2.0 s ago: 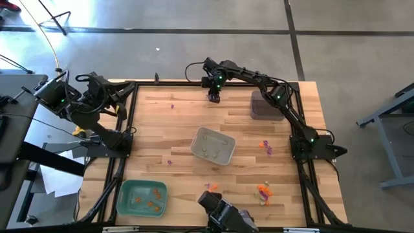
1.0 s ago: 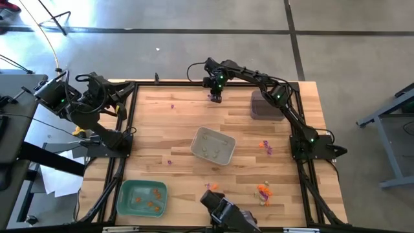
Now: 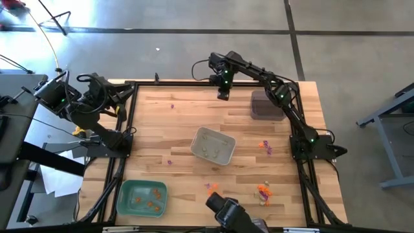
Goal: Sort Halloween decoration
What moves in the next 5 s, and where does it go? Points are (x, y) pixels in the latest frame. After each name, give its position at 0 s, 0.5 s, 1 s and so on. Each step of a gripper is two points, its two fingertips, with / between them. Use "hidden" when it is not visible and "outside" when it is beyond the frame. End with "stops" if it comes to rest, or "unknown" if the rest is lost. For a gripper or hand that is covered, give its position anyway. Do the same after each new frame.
robot's left gripper: (132, 85)/(135, 89) (133, 89)/(136, 92) (133, 89)/(136, 93) (133, 88)/(136, 92) (133, 89)/(136, 93) (134, 91)/(138, 95) (136, 106)/(139, 109) (150, 111)/(154, 113) (167, 106)/(170, 107) (170, 106)/(173, 109) (171, 102)/(174, 104)
robot's right gripper: (223, 98)/(223, 98) (228, 95)/(228, 95) (243, 97)/(243, 97) (260, 106)/(260, 106) (263, 107)/(265, 105) (258, 101)/(261, 98) (236, 88)/(239, 84) (236, 91)/(238, 87) (242, 95)/(243, 91) stops

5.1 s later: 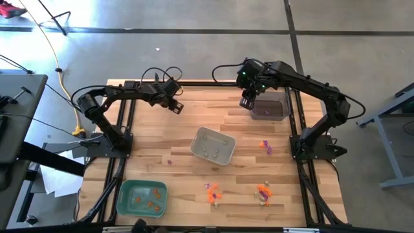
small purple decoration: hidden hidden hidden hidden hidden (190, 80) (192, 74) (194, 71) stops
robot's left gripper: (170, 103)/(174, 105) (170, 103)/(174, 105) (173, 109)/(174, 109) (176, 101)/(176, 101) (181, 95)/(181, 95) (189, 82)/(189, 82) (192, 75)/(192, 75) (196, 74)/(196, 74) stops
robot's right gripper: (243, 96)/(245, 92) (243, 96)/(244, 91) (243, 96)/(244, 91) (243, 96)/(244, 91) (231, 87)/(233, 83) (210, 72)/(212, 69) (200, 69)/(202, 65) (197, 72)/(199, 68) (199, 70)/(201, 66) (200, 70)/(203, 66) (203, 71)/(206, 66)

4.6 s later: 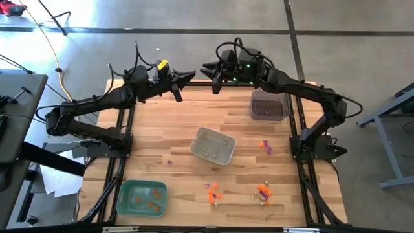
robot's left gripper: (195, 73)/(195, 73) (195, 72)/(195, 72) (195, 72)/(195, 72) (195, 73)/(195, 73) (197, 77)/(197, 77) (198, 79)/(198, 79) (198, 80)/(198, 80) (198, 80)/(198, 80) (198, 81)/(198, 81) (197, 82)/(197, 82) (194, 82)/(194, 82)
robot's right gripper: (202, 70)/(204, 66) (203, 72)/(207, 65) (200, 74)/(203, 67) (198, 76)/(201, 68) (195, 78)/(197, 71) (194, 80)/(196, 73) (195, 81)/(195, 78) (195, 80)/(195, 79) (196, 77)/(196, 75) (208, 65)/(209, 64) (260, 84)/(261, 83)

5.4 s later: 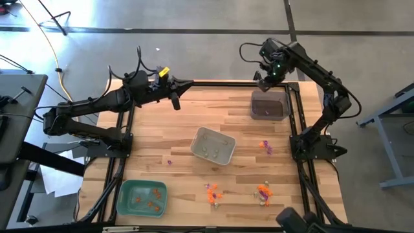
robot's right gripper: (269, 87)/(271, 86) (268, 93)/(272, 91) (272, 123)/(275, 121) (266, 130)/(269, 128) (265, 147)/(268, 145) (267, 146)/(270, 144) (269, 148)/(272, 145) (268, 151)/(272, 149) (267, 151)/(270, 149) stops

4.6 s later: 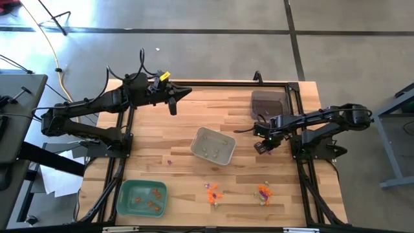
robot's right gripper: (268, 150)/(268, 150) (267, 151)/(268, 151) (265, 148)/(265, 148) (254, 126)/(254, 126) (261, 100)/(261, 100) (273, 98)/(273, 98) (269, 111)/(270, 111) (264, 110)/(266, 110) (263, 103)/(268, 102) (264, 121)/(268, 119) (266, 150)/(269, 148)

